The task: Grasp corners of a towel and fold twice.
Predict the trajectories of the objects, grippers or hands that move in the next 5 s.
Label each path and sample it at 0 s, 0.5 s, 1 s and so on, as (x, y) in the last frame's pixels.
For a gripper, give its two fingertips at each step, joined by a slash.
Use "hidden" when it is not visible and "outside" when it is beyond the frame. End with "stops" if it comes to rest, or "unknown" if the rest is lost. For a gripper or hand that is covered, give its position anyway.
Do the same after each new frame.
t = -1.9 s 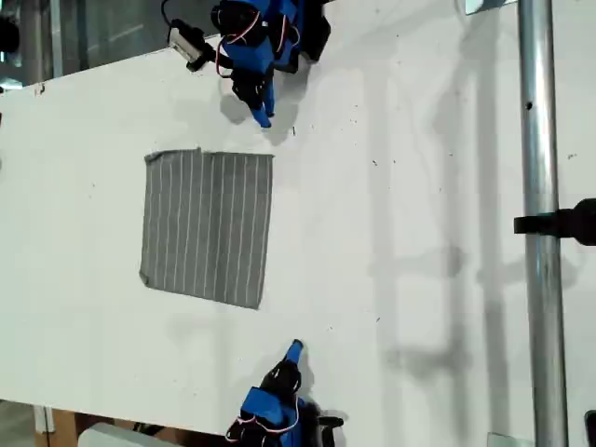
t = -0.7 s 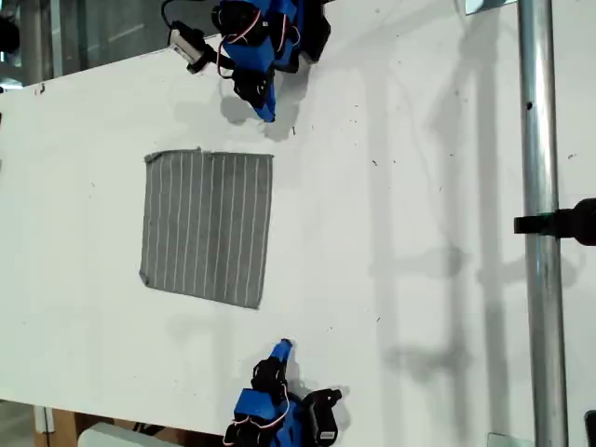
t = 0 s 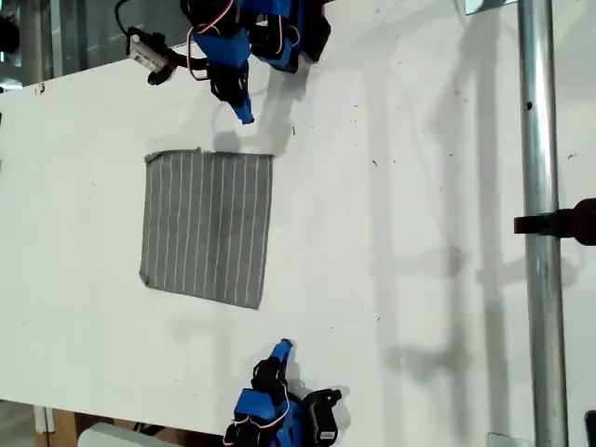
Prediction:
robot's left gripper: (287, 342)/(287, 342) (287, 342)/(287, 342) (287, 342)/(287, 342) (287, 342)/(287, 342) (287, 342)/(287, 342) (285, 341)/(285, 341) (240, 335)/(240, 335) (215, 309)/(227, 295) (232, 295)/(248, 278) (234, 291)/(248, 274) (240, 294)/(242, 292)
robot's right gripper: (247, 122)/(247, 122) (219, 150)/(216, 145) (224, 153)/(208, 128) (241, 163)/(226, 141) (252, 164)/(240, 149) (250, 171)/(250, 170) stops

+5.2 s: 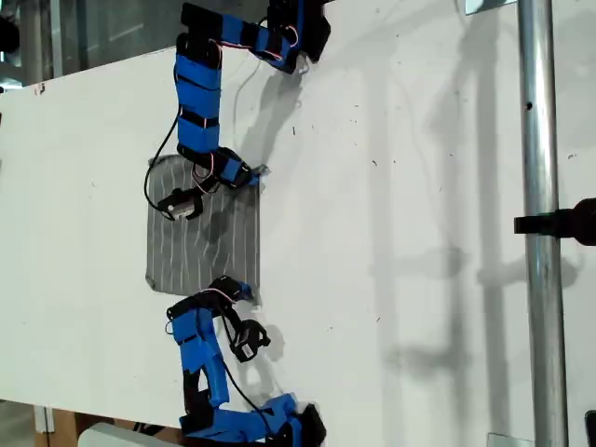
gray striped towel: (205, 229) (219, 233) (229, 236) (209, 234) (200, 234) (208, 234) (216, 233) (220, 233) (220, 233) (219, 233) (226, 215)
robot's left gripper: (243, 294)/(244, 294) (246, 299)/(247, 299) (236, 304)/(236, 304) (177, 296)/(178, 295) (185, 299)/(186, 299) (213, 296)/(213, 295) (216, 318)/(222, 303) (220, 336)/(224, 323) (269, 333)/(271, 329) (285, 333)/(286, 330) (287, 333)/(288, 330)
robot's right gripper: (252, 173)/(252, 173) (263, 166)/(263, 166) (248, 165)/(248, 164) (174, 160)/(174, 160) (197, 165)/(197, 164) (227, 168)/(227, 167) (223, 159)/(215, 138) (212, 112)/(214, 89) (223, 120)/(232, 89) (224, 146)/(231, 115) (214, 172)/(216, 167)

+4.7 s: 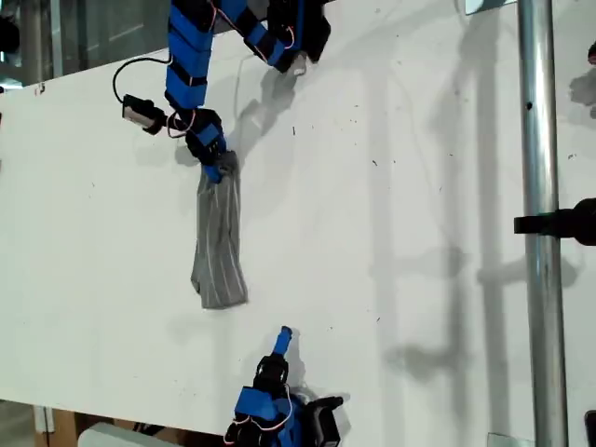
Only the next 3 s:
gray striped towel: (219, 233) (233, 200) (243, 181) (242, 202) (240, 207) stops
robot's left gripper: (286, 333)/(287, 330) (288, 333)/(288, 331) (289, 333)/(290, 331) (290, 333)/(291, 331) (291, 334)/(292, 331) (294, 340)/(294, 335) (297, 342)/(299, 338)
robot's right gripper: (219, 158)/(225, 139) (223, 156)/(223, 155) (220, 126)/(220, 125) (220, 207)/(220, 206) (194, 232)/(197, 224) (181, 170)/(181, 170) (248, 115)/(248, 115)

